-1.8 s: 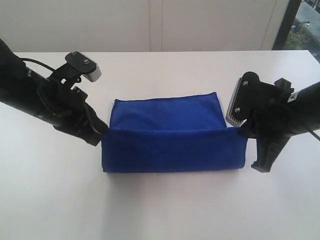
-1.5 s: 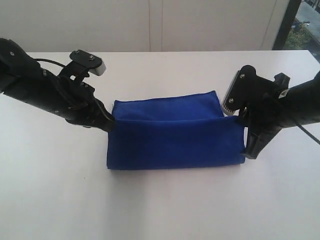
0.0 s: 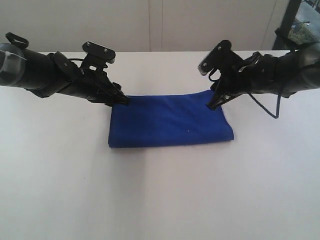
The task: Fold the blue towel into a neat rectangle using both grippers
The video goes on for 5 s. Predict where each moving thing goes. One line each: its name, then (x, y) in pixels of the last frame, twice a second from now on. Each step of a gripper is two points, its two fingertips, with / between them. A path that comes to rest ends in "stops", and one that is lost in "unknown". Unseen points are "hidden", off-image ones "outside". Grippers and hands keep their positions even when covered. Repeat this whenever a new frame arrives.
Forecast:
left gripper: (130, 100)/(126, 104) (129, 96)/(124, 108) (107, 89)/(103, 111) (63, 88)/(65, 116) (46, 102)/(48, 126) (46, 108)/(47, 131) (42, 106)/(38, 126) outside outside outside outside
right gripper: (211, 90)/(210, 106) (208, 95)/(216, 109) (208, 100)/(222, 114) (208, 104)/(225, 122) (204, 111)/(222, 127) (205, 115)/(223, 133) (226, 90)/(242, 111) (293, 79)/(307, 101) outside outside outside

